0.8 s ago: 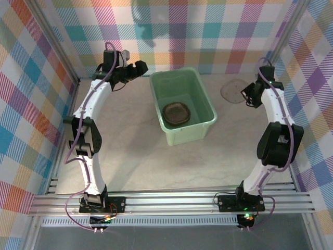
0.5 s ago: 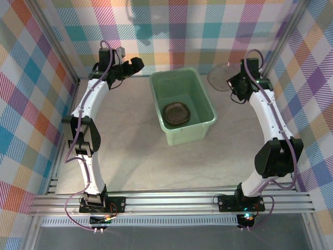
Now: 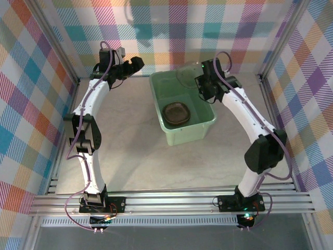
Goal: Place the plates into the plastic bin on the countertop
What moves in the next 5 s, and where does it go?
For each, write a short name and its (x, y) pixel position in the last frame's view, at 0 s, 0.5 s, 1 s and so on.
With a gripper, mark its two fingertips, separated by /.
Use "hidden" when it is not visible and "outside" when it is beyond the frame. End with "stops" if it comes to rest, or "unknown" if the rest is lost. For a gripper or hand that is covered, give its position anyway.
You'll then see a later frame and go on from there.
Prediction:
clear glass plate: (192, 75) (182, 83) (176, 97) (175, 108) (176, 111) stops
robot's left gripper: (133, 70)/(143, 63) (131, 70)/(140, 63) (130, 79)/(139, 72) (128, 79)/(138, 71) (126, 81)/(136, 73) (125, 80)/(135, 72) (125, 80)/(134, 72) (125, 80)/(134, 72) (126, 83)/(136, 75) (114, 103)/(128, 99) (102, 124)/(118, 122)
robot's right gripper: (202, 85)/(202, 85) (190, 94)/(190, 94) (185, 104)/(185, 104) (184, 113)/(184, 113) (184, 117)/(184, 117) (184, 119)/(184, 119) (183, 117)/(186, 122) (181, 111)/(188, 122) (178, 88)/(192, 97) (227, 93)/(247, 101) (229, 132)/(247, 136)

